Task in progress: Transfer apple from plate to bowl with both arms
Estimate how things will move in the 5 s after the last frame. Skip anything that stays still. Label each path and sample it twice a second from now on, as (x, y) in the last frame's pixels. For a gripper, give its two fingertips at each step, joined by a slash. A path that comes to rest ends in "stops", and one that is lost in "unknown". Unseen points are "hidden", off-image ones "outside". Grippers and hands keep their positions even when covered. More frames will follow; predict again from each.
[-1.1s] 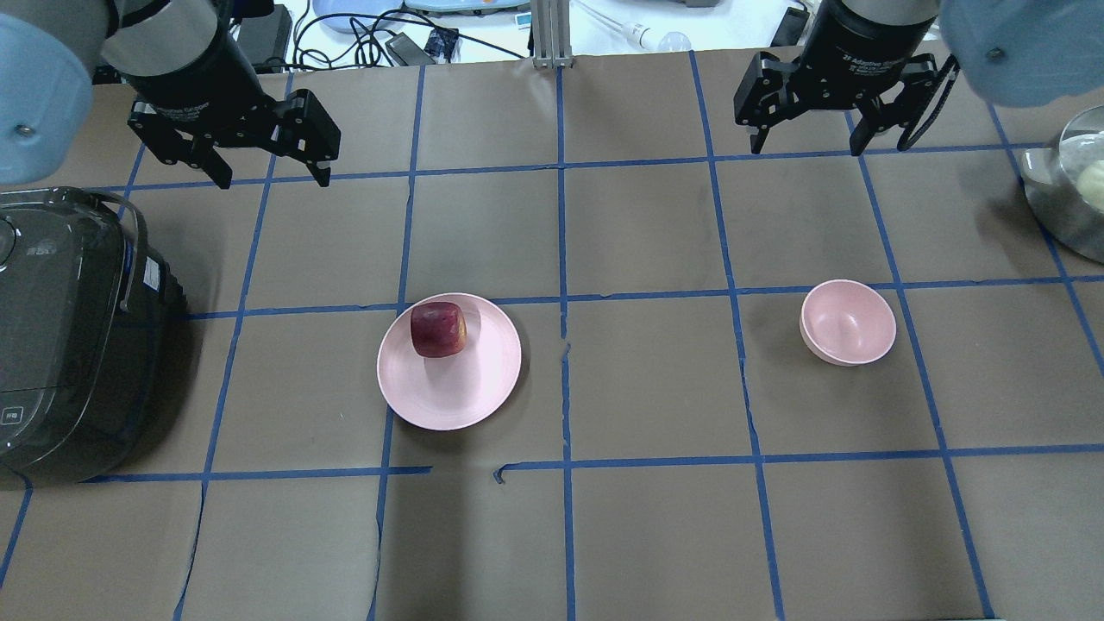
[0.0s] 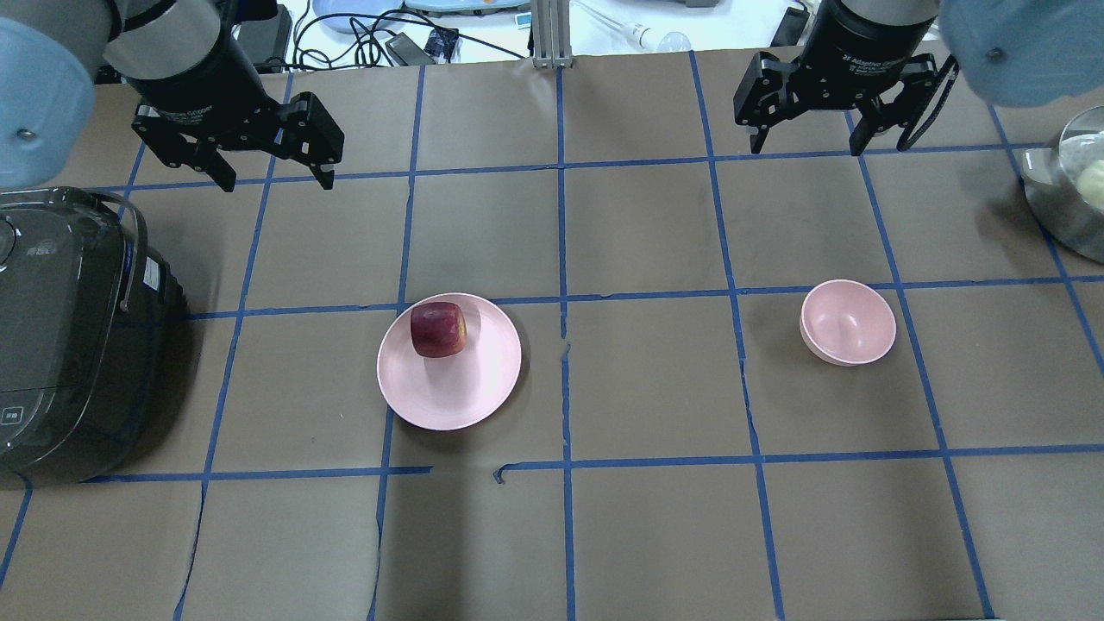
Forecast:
small pink bowl: (847, 323) (847, 323) (847, 323) (847, 323) (847, 323) (847, 323) (847, 323) (850, 323) (827, 308) (728, 298) (662, 332)
robot's left gripper: (237, 186)/(327, 183) (237, 186)/(327, 183) (241, 187)/(330, 184) (252, 196)/(338, 193) (339, 240)/(407, 232) (383, 303)/(443, 294) (396, 315)/(456, 305) (406, 323)/(466, 314) (411, 337)/(471, 328) (413, 337)/(468, 330) (416, 317)/(461, 312)
robot's right gripper: (759, 145)/(850, 148) (759, 145)/(850, 148) (759, 145)/(850, 148) (760, 146)/(850, 149) (812, 163)/(900, 163) (883, 238)/(958, 236) (866, 311)/(926, 307) (882, 329)/(894, 327) (878, 303)/(882, 302) (765, 299)/(768, 299) (698, 332)/(702, 332)

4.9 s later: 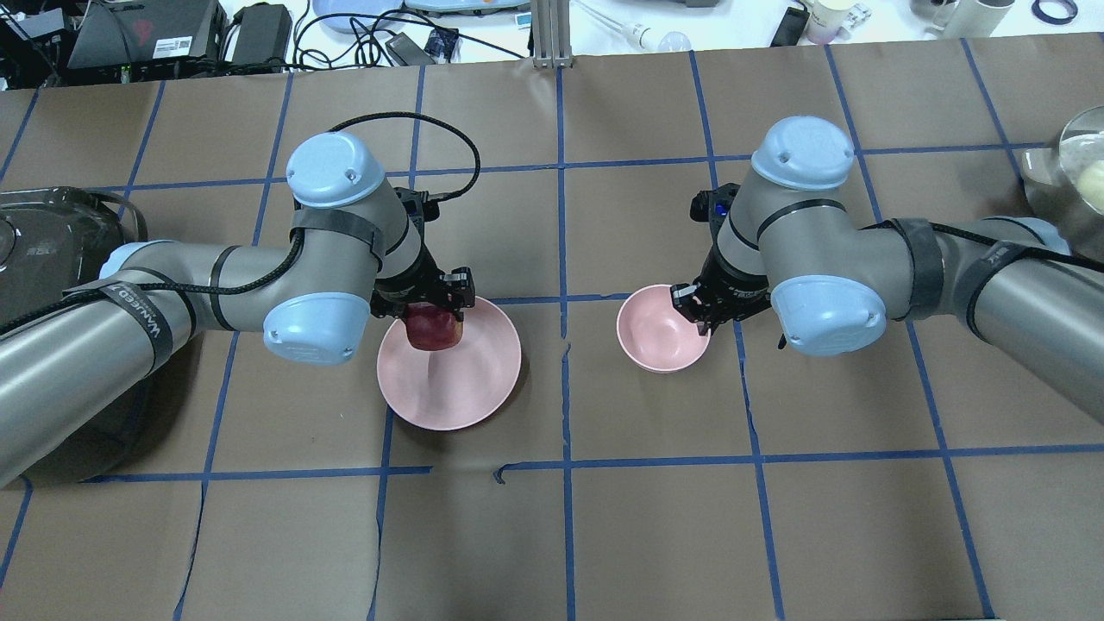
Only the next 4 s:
red apple: (433, 323) (453, 306) (511, 289) (602, 314) (661, 332) (664, 341) stops
robot's left gripper: (416, 321)/(460, 316) (428, 303)/(475, 297) (490, 289)/(537, 276) (580, 325)/(627, 306) (640, 332)/(685, 312) (640, 344)/(684, 327) (624, 331)/(684, 309) (577, 304)/(646, 289) (432, 240)/(509, 233)
robot's right gripper: (705, 325)/(709, 325) (690, 323)/(710, 322) (723, 225)/(789, 225) (791, 147)/(881, 149) (769, 137)/(861, 142) (742, 126)/(833, 136) (750, 102)/(844, 113) (746, 103)/(840, 115) (743, 111)/(836, 120)

